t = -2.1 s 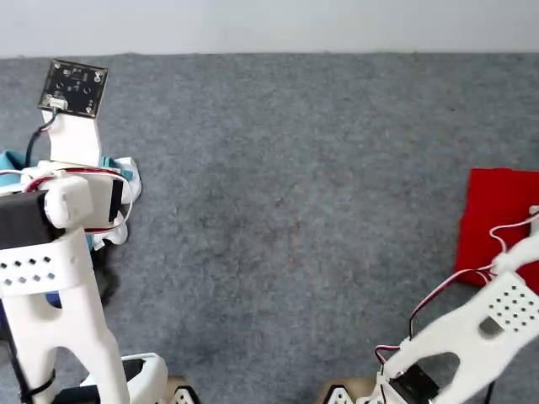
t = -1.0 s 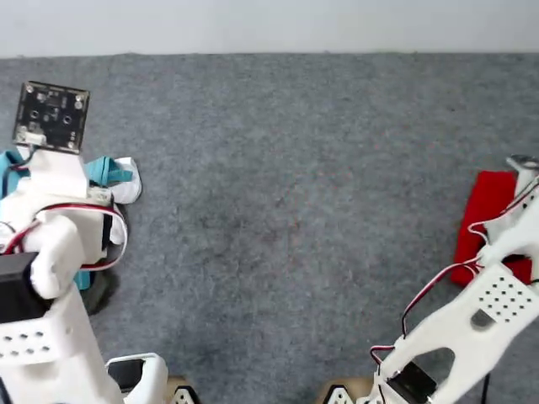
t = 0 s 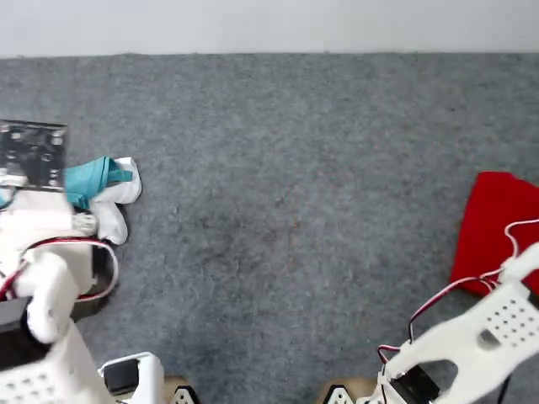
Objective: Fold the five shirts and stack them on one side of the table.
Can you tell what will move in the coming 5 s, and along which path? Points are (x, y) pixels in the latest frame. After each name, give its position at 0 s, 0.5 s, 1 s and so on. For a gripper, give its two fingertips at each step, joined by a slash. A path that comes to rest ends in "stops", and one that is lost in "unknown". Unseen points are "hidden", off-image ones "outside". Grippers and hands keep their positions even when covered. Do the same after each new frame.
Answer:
teal T-shirt: (46, 212) (46, 212) (46, 212) (47, 211) (48, 208) (76, 210) (144, 217) (212, 223) (224, 229) (223, 234) (223, 234)
left gripper: (78, 214)/(48, 212) (69, 209)/(38, 209) (59, 205)/(28, 206) (52, 201)/(27, 202) (47, 198)/(34, 198) (73, 198)/(67, 197) (147, 202)/(141, 200) (221, 205)/(215, 203) (201, 223)/(186, 219) (145, 246)/(121, 242) (66, 267)/(45, 270)
right gripper: outside outside (465, 271)/(483, 262) (465, 271)/(483, 262) (465, 271)/(483, 262) (465, 271)/(483, 262) (465, 271)/(483, 262) (465, 271)/(483, 262) (409, 266)/(428, 255) (337, 263)/(356, 250) (278, 271)/(295, 255)

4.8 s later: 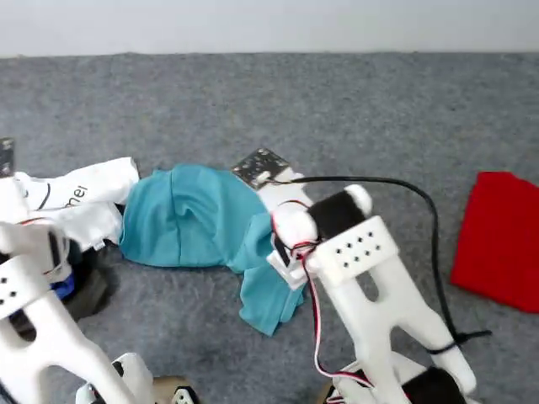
teal T-shirt: (223, 234) (224, 233) (232, 224) (252, 208) (256, 207) (254, 211) (253, 214) (253, 214) (253, 214) (260, 220) (287, 226)
left gripper: (72, 264)/(50, 267) (56, 273)/(38, 276) (56, 273)/(38, 276) (56, 273)/(38, 276) (58, 272)/(39, 276) (78, 266)/(58, 269) (66, 272)/(45, 276) (31, 289)/(12, 295) (21, 295)/(3, 301) stops
right gripper: (283, 274)/(301, 258) (272, 261)/(288, 247) (322, 191)/(327, 187) (381, 149)/(386, 145) (395, 148)/(401, 145) (407, 164)/(421, 155) (359, 196)/(377, 183) (270, 246)/(287, 229) (244, 279)/(251, 271) (274, 280)/(279, 275) (353, 259)/(359, 254)

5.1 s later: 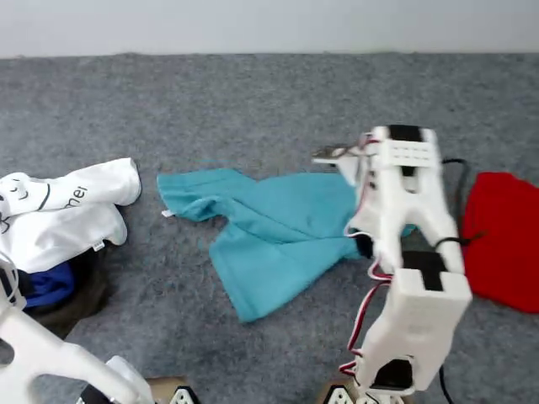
teal T-shirt: (291, 227) (301, 232) (307, 235) (307, 235) (307, 234) (306, 231) (310, 234) (314, 238) (319, 243) stops
left gripper: (23, 296)/(4, 303) (23, 296)/(4, 303) (23, 296)/(4, 303) (23, 296)/(4, 303) (23, 296)/(4, 303) (33, 290)/(14, 296) (81, 288)/(61, 288) (137, 288)/(118, 279) (194, 288)/(175, 270) (216, 288)/(194, 268) (211, 286)/(197, 270)
right gripper: (365, 256)/(371, 251) (336, 276)/(348, 264) (279, 312)/(294, 295) (256, 332)/(269, 313) (246, 323)/(253, 314) (269, 306)/(274, 301) (310, 307)/(315, 302) (355, 312)/(360, 307) (399, 316)/(405, 311) (396, 312)/(402, 307) (396, 312)/(402, 307)

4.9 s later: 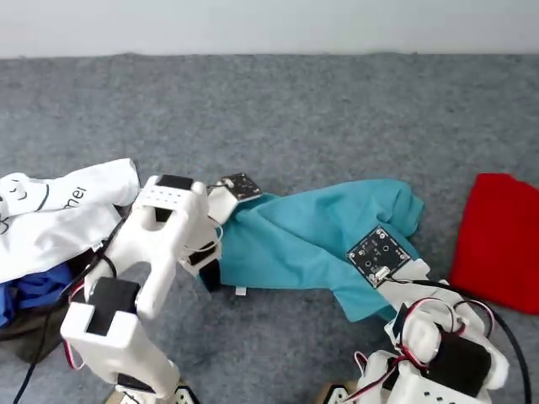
teal T-shirt: (318, 243) (318, 242) (317, 243) (317, 243) (317, 242) (318, 242) (341, 210) (322, 172) (312, 191) (305, 225) (290, 218)
left gripper: (212, 290)/(197, 271) (205, 272)/(198, 265) (205, 265)/(189, 252) (216, 281)/(198, 265) (215, 279)/(211, 274) (202, 268)/(198, 263) (182, 189)/(177, 183) (119, 125)/(109, 110) (98, 128)/(88, 112) (87, 149)/(77, 132) (113, 120)/(106, 107)
right gripper: (396, 312)/(402, 307) (396, 312)/(402, 307) (396, 312)/(402, 307) (396, 312)/(402, 307) (396, 312)/(402, 307) (400, 311)/(406, 306) (477, 210)/(487, 198) (519, 123)/(530, 109) (523, 112)/(534, 96) (516, 120)/(529, 103) (455, 96)/(466, 80)

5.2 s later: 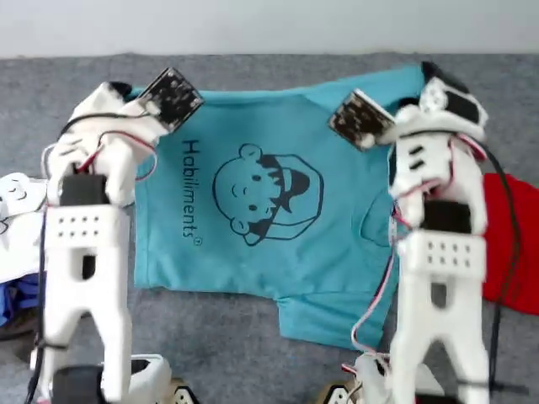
teal T-shirt: (282, 205) (287, 176) (290, 195) (292, 214) (293, 229) stops
left gripper: (134, 95)/(128, 86) (153, 72)/(147, 62) (161, 129)/(155, 122) (169, 187)/(163, 181) (173, 232)/(166, 227) (164, 227)/(150, 217) (142, 220)/(125, 210) (112, 212)/(94, 205) (93, 207)/(75, 202) stops
right gripper: (416, 77)/(425, 64) (403, 35)/(411, 21) (392, 116)/(400, 106) (382, 197)/(389, 190) (376, 262)/(383, 256) (385, 261)/(399, 251) (360, 270)/(379, 259) (314, 286)/(334, 276) (295, 287)/(314, 278) (299, 292)/(314, 288) (308, 288)/(318, 285)

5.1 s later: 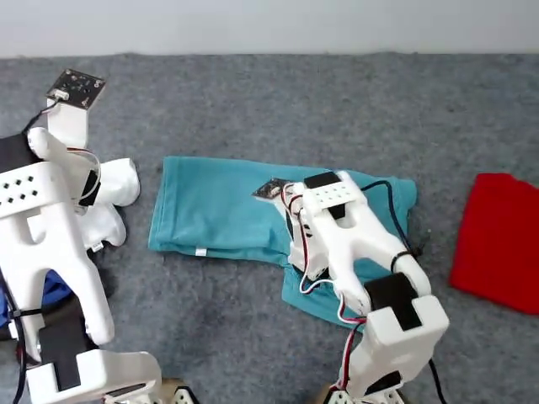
left gripper: (93, 207)/(75, 202) (101, 207)/(83, 201) (131, 206)/(117, 199) (168, 219)/(160, 214) (167, 236)/(160, 231) (160, 215)/(152, 210) (200, 227)/(193, 219) (264, 274)/(260, 260) (328, 320)/(328, 300) (337, 308)/(335, 294) (345, 295)/(343, 288)
right gripper: (310, 287)/(319, 283) (307, 291)/(317, 287) (313, 288)/(320, 286) (339, 255)/(346, 252) (361, 239)/(368, 235) (373, 226)/(379, 223) (397, 238)/(406, 235) (430, 272)/(445, 270) (464, 306)/(483, 304) stops

